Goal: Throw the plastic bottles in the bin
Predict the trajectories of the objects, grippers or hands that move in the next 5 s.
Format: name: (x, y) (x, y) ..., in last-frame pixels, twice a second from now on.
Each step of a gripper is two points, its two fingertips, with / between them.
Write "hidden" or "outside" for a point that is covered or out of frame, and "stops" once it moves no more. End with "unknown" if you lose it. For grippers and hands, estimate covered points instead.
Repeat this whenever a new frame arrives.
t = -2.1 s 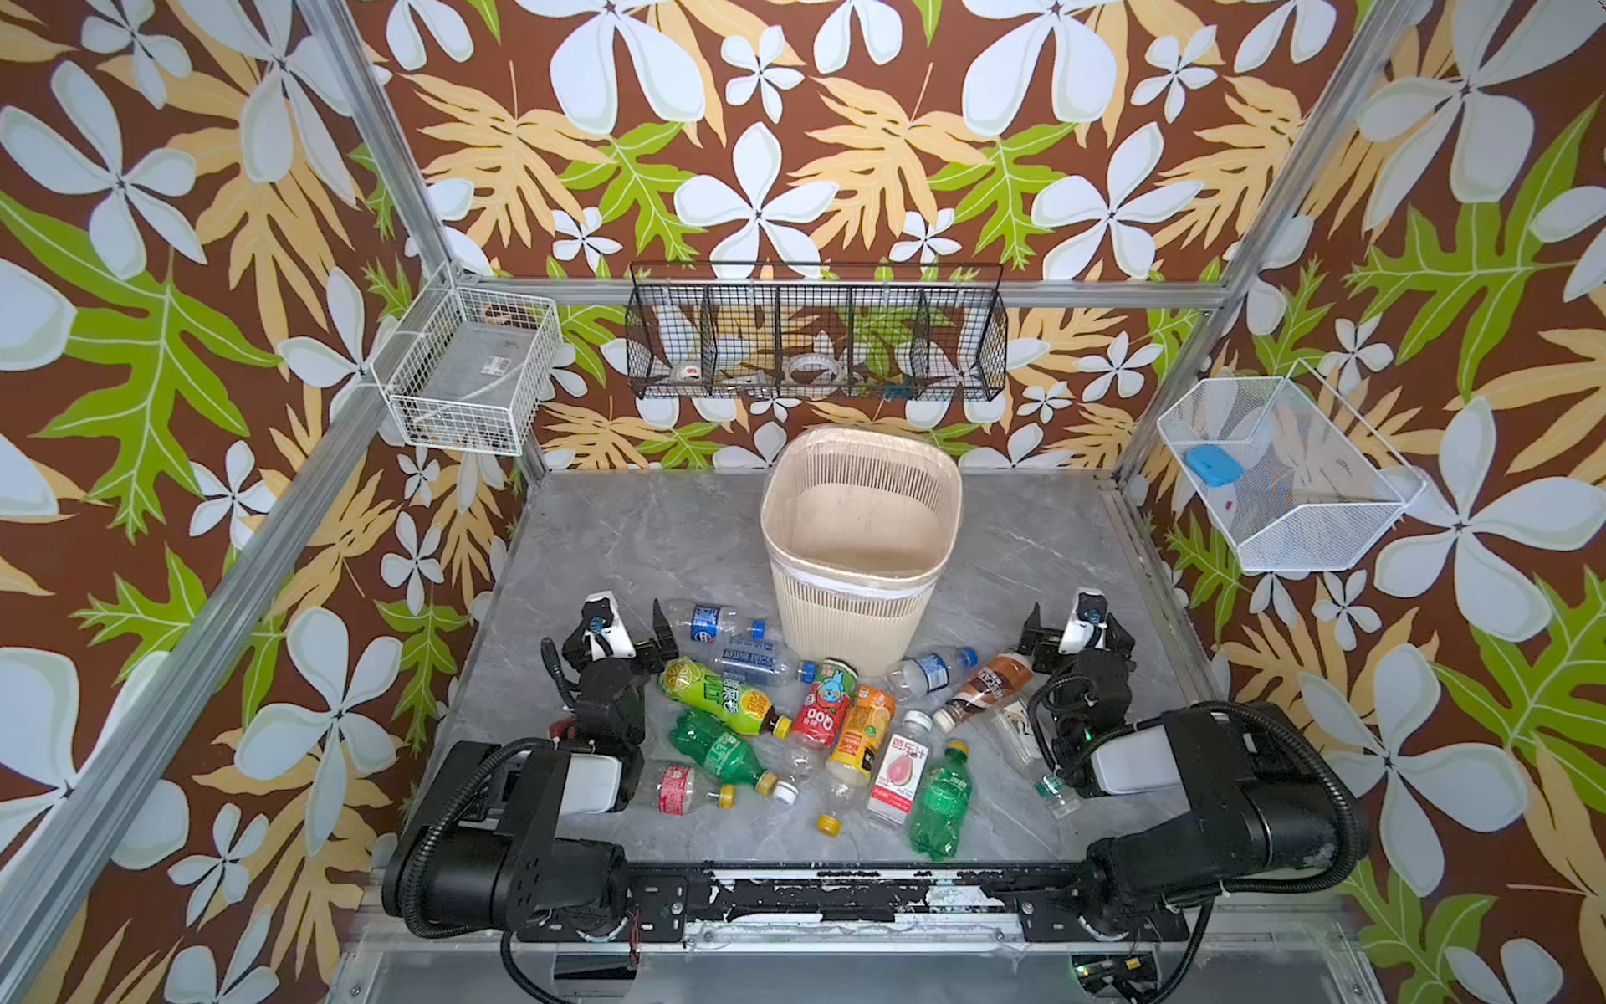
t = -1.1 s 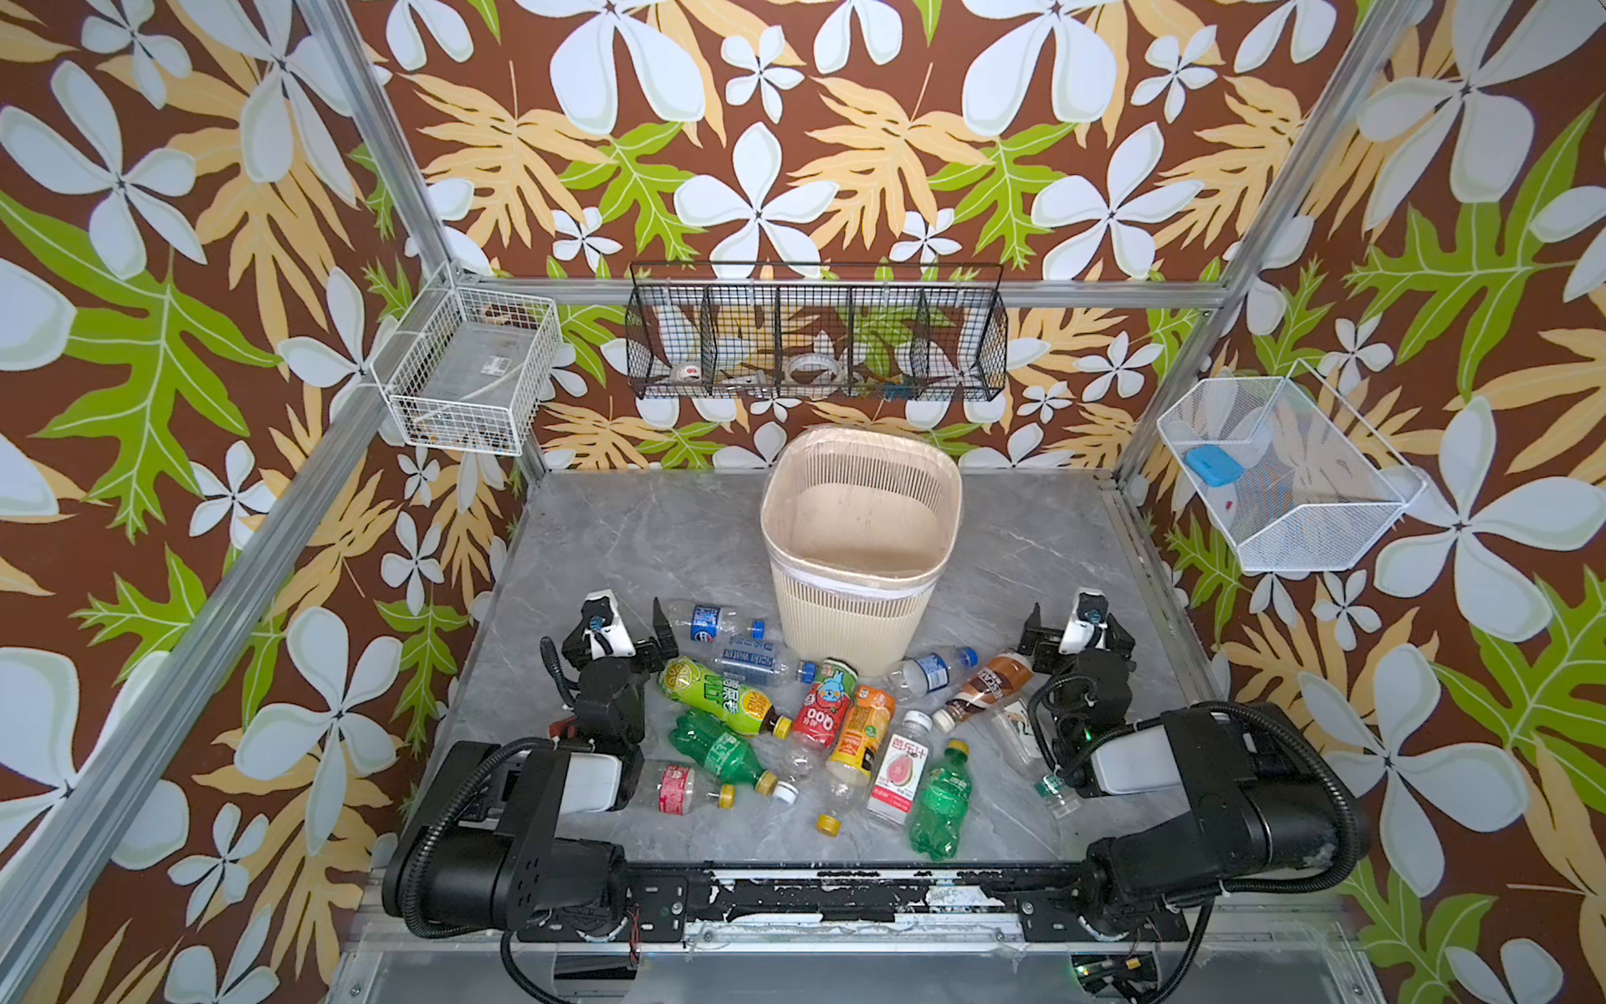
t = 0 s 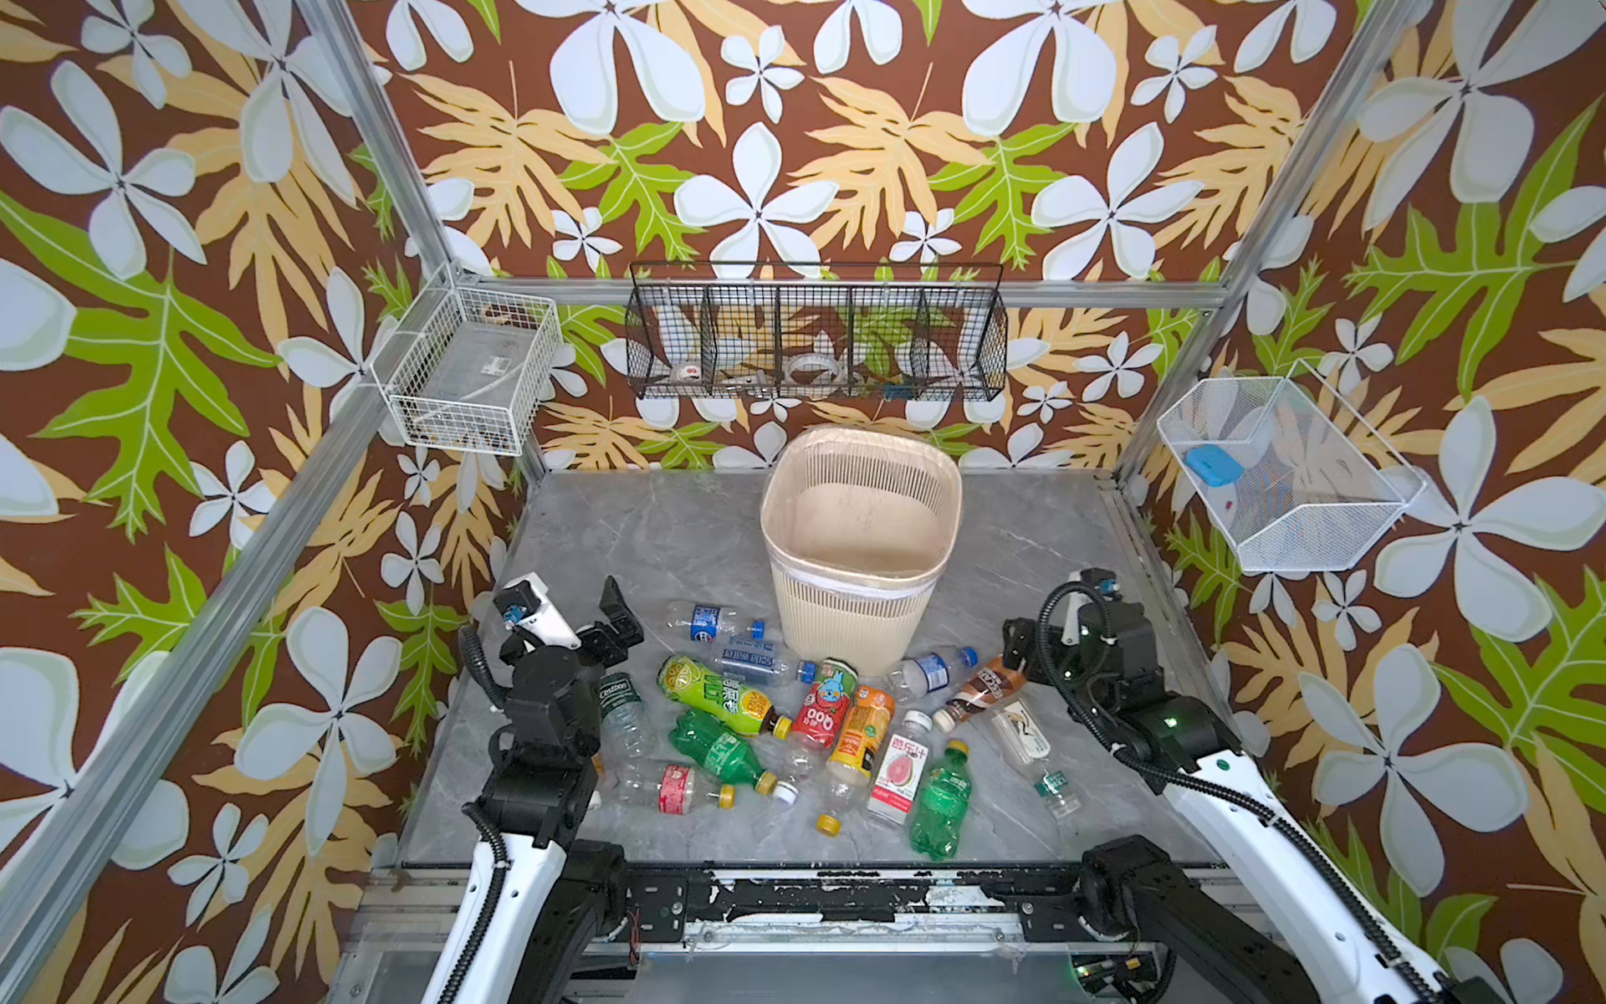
clear bottle with white label: (1029, 748) (1029, 748) (1029, 748) hidden hidden hidden (1000, 544) (907, 453) (891, 477) hidden hidden
robot's left gripper: (541, 610)/(611, 580) (547, 610)/(617, 582) (553, 609)/(622, 583) (555, 608)/(624, 583) (556, 609)/(625, 583) (558, 611)/(627, 586) (560, 612)/(628, 586) (559, 611)/(628, 584) (560, 611)/(629, 585) (564, 614)/(631, 587) (577, 644)/(636, 615)
robot's right gripper: (1001, 621)/(1053, 638) (982, 693)/(1038, 711) (982, 728)/(1039, 750) (984, 732)/(1030, 749) (983, 731)/(1022, 744) (1000, 686)/(1033, 698) (1007, 502)/(1046, 509) (864, 442)/(899, 434) (847, 465)/(888, 453) (938, 503)/(1007, 498) (981, 567)/(1045, 578)

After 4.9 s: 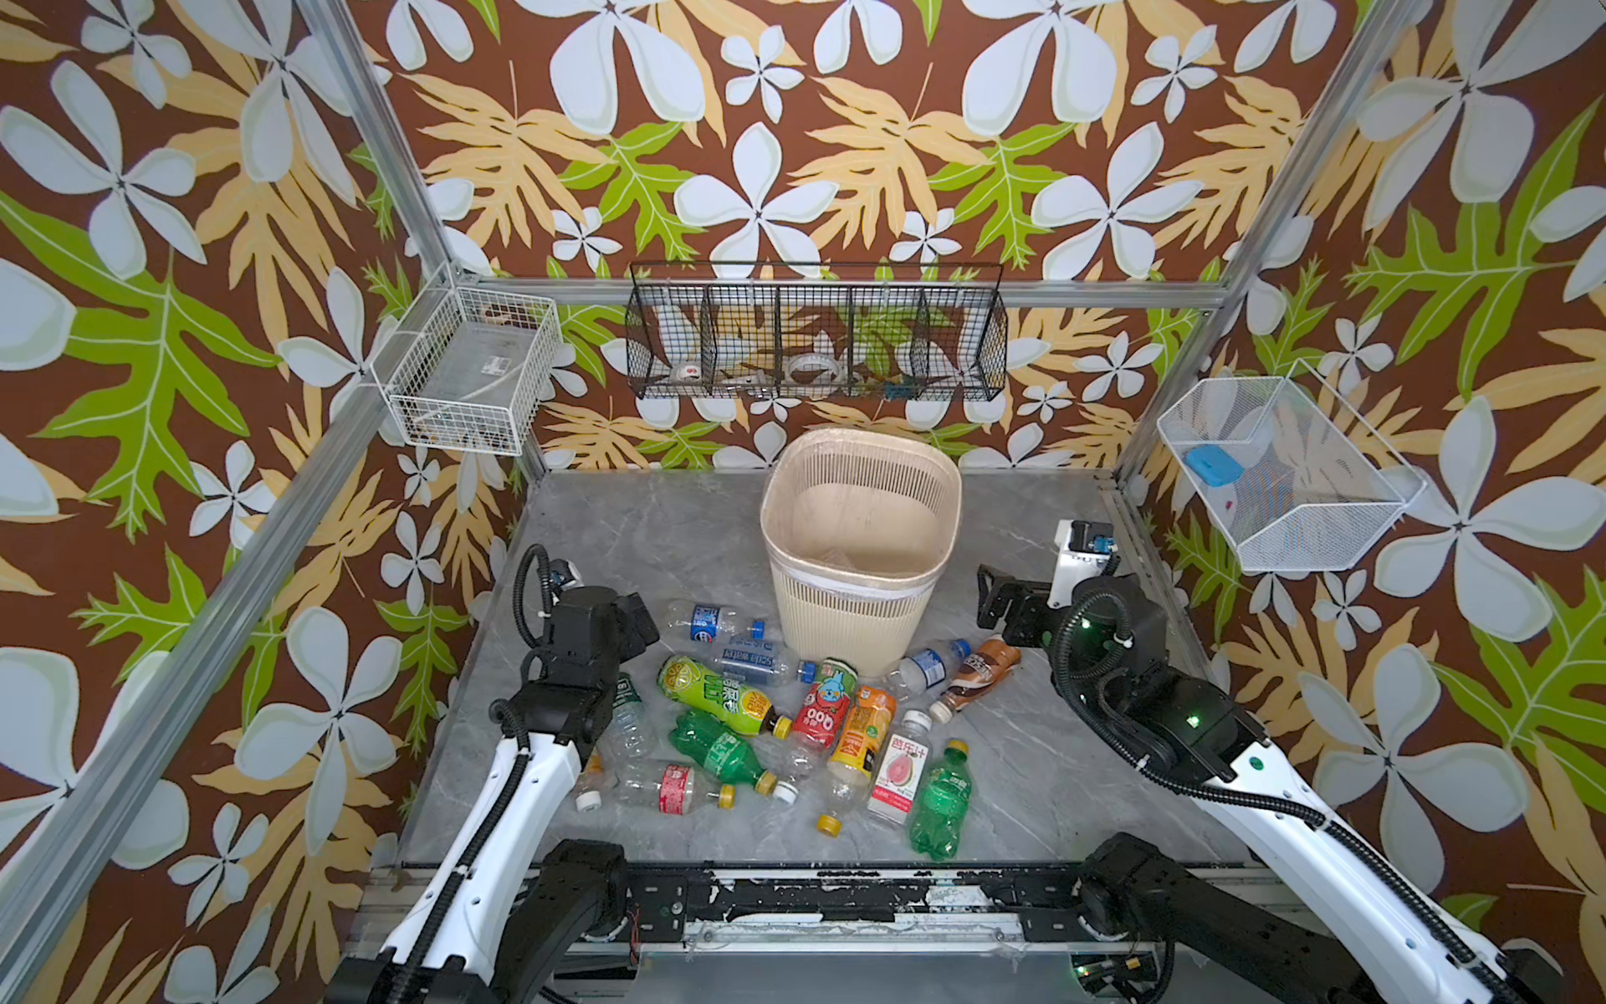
clear bottle with dark green label: (620, 710) (620, 710) (625, 708) (627, 695) (609, 614) (633, 533) (785, 441) (856, 450) (863, 512) (848, 552) (843, 565)
robot's left gripper: (571, 631)/(633, 602) (584, 695)/(640, 662) (597, 706)/(647, 674) (609, 695)/(644, 672) (600, 633)/(630, 610) (620, 563)/(642, 541) (796, 444)/(820, 428) (847, 459)/(872, 444) (829, 462)/(879, 432) (712, 518)/(780, 505) (636, 613)/(709, 602)
robot's right gripper: (981, 566)/(1045, 577) (972, 573)/(1034, 583) (975, 577)/(1037, 587) (976, 576)/(1040, 586) (986, 573)/(1050, 584) (990, 576)/(1054, 588) (1001, 580)/(1064, 593) (1009, 585)/(1073, 599) (1012, 584)/(1076, 599) (1001, 594)/(1063, 611) (988, 638)/(1042, 665)

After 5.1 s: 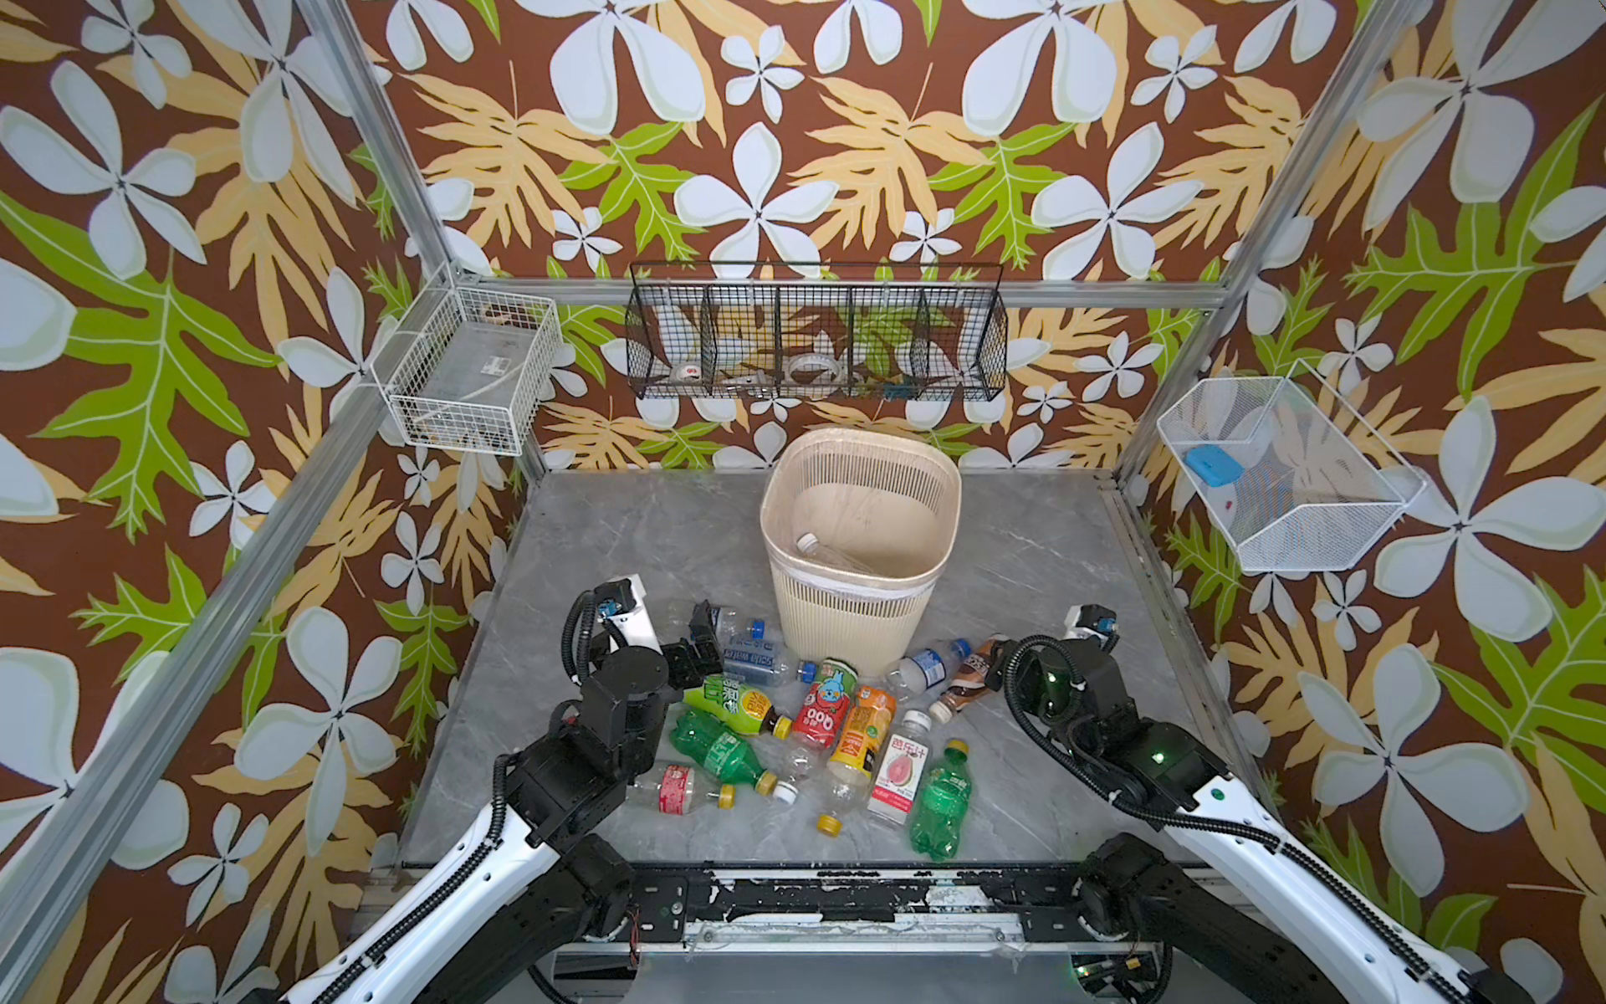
brown coffee bottle: (979, 673) (980, 673) (981, 673) (989, 675) (1025, 611) (988, 478) (947, 485) (911, 530) (876, 560) stops
robot's left gripper: (634, 618)/(707, 605) (623, 628)/(694, 610) (616, 636)/(687, 615) (611, 640)/(682, 617) (615, 645)/(684, 621) (613, 655)/(681, 629) (607, 659)/(675, 633) (603, 661)/(671, 634) (602, 664)/(670, 634) (552, 719)/(629, 681) (551, 757)/(618, 710)
robot's right gripper: (989, 643)/(1041, 674) (968, 649)/(1013, 682) (969, 657)/(1002, 686) (969, 656)/(993, 677) (1004, 607)/(1027, 625) (1001, 450)/(1030, 459) (915, 450)/(943, 453) (906, 449)/(966, 455) (980, 541)/(1039, 559) (969, 567)/(1020, 585) (962, 597)/(1008, 617)

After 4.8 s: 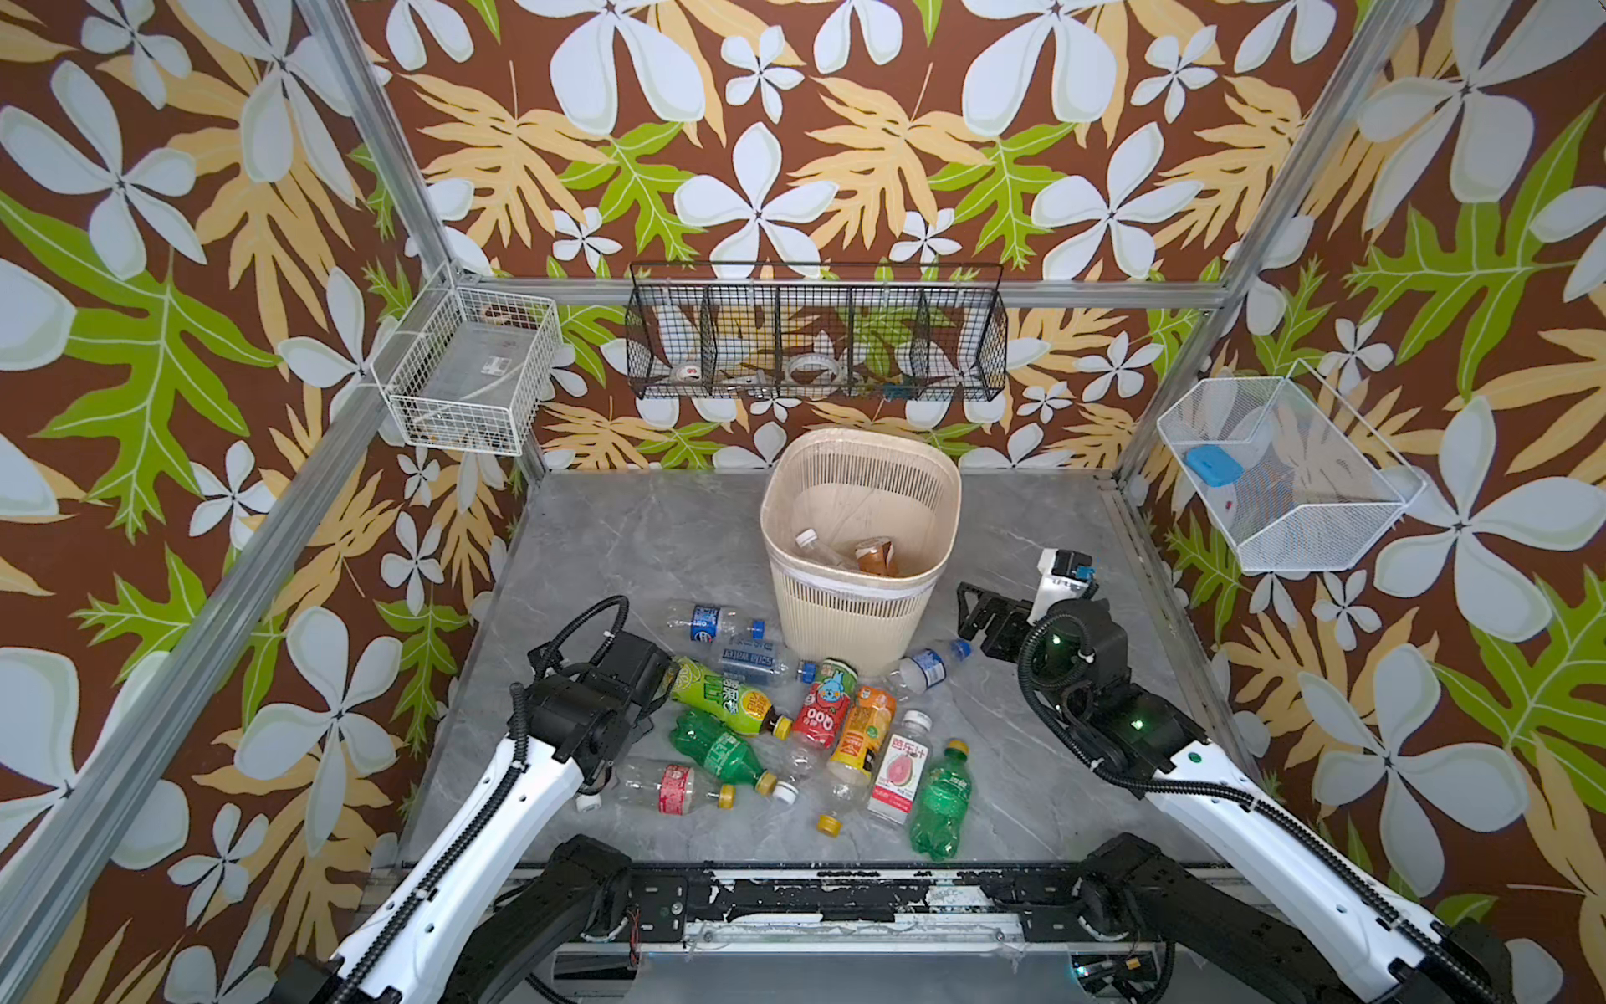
amber tea bottle with white cap: (575, 753) (575, 753) (575, 753) (575, 753) (577, 748) (582, 692) (587, 636) (657, 538) (785, 458) hidden hidden
robot's left gripper: (544, 761)/(616, 718) (549, 756)/(611, 707) (541, 760)/(597, 707) (547, 776)/(598, 724) (552, 769)/(593, 725) (565, 744)/(593, 714) (573, 690)/(599, 660) (625, 552)/(653, 528) (810, 439)/(849, 431) (793, 456)/(831, 451) (752, 457)/(831, 446)
robot's right gripper: (960, 584)/(1009, 603) (969, 603)/(1015, 624) (970, 603)/(1015, 626) (978, 601)/(1021, 625) (987, 604)/(1032, 629) (994, 605)/(1039, 631) (1001, 602)/(1046, 629) (1010, 592)/(1057, 620) (1023, 596)/(1071, 625) stops

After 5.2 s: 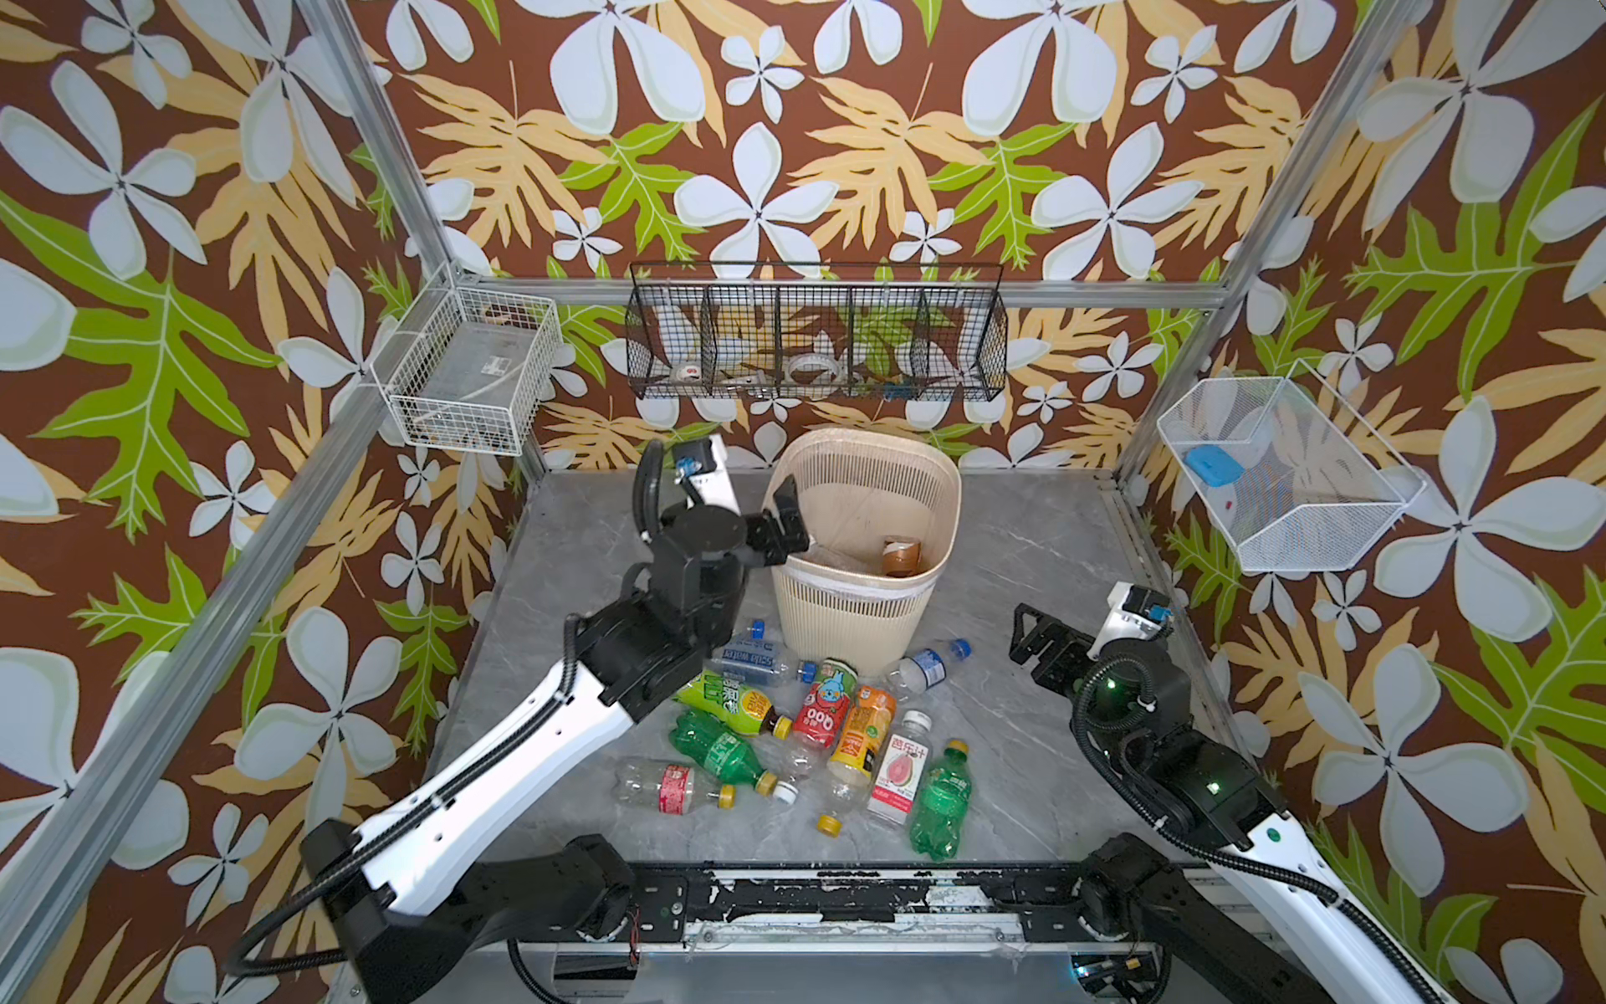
green soda bottle: (941, 801) (941, 801) (941, 801) (944, 802) (954, 796) (996, 690) (964, 535) (907, 501) (874, 541) (871, 570) (871, 570)
robot's left gripper: (713, 492)/(792, 481) (640, 627)/(709, 612) (620, 642)/(692, 628) (612, 642)/(685, 629) (611, 647)/(682, 630) (607, 658)/(676, 634) (608, 688)/(669, 656) (605, 702)/(663, 665) (606, 703)/(665, 666) (631, 709)/(687, 673) (654, 713)/(706, 678)
robot's right gripper: (1017, 607)/(1065, 637) (977, 654)/(1018, 683) (918, 754)/(962, 777) (915, 776)/(953, 800) (921, 784)/(947, 801) (974, 694)/(996, 711) (943, 476)/(974, 484) (902, 467)/(932, 472) (893, 453)/(946, 462) (962, 555)/(1023, 566) (973, 577)/(1033, 591)

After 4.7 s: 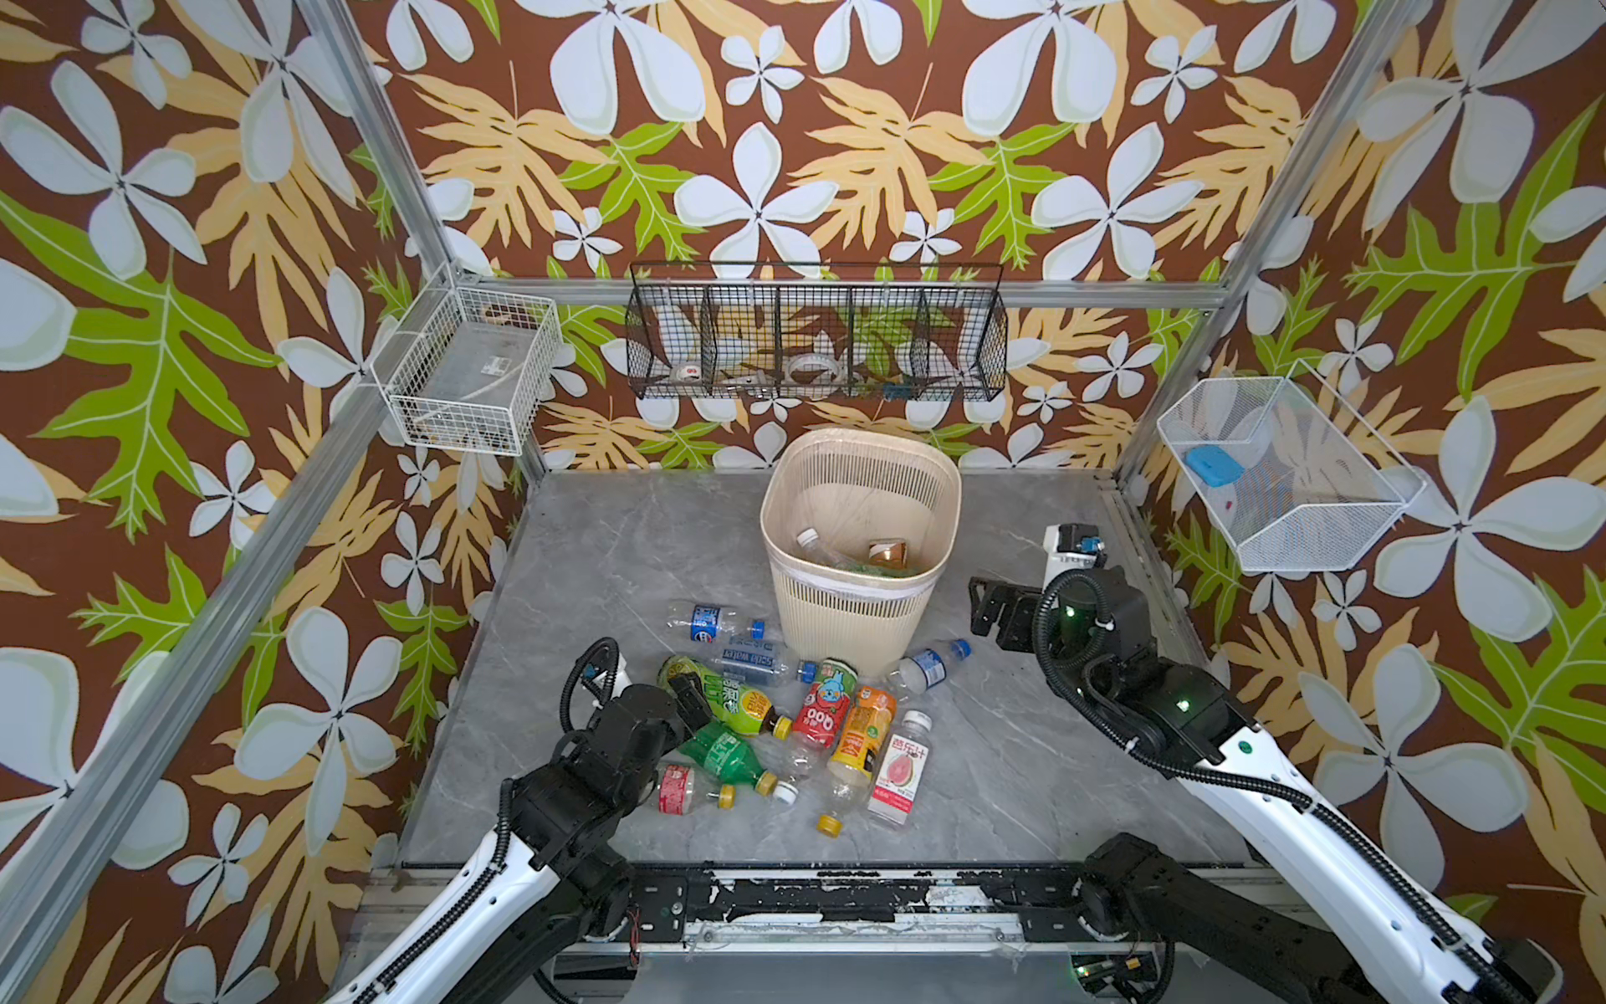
lime-yellow bottle: (720, 695) (720, 695) (720, 695) (720, 695) (722, 697) (726, 689) (724, 691) (718, 694) (715, 659) (695, 604) (734, 496)
green soda bottle: (720, 750) (720, 750) (720, 750) (720, 750) (726, 754) (722, 754) (722, 751) (719, 765) (707, 794) (706, 796) (712, 784)
clear bottle with red label: (673, 788) (673, 788) (673, 788) (673, 790) (669, 800) (664, 822) (659, 843) stops
robot's left gripper: (642, 713)/(697, 679) (655, 712)/(701, 676) (674, 708)/(718, 673) (675, 708)/(716, 673) (681, 703)/(715, 670) (685, 687)/(711, 661) (680, 690)/(715, 656) (688, 689)/(721, 660) (688, 656)/(713, 633) (673, 611)/(693, 593) (704, 482)/(725, 468)

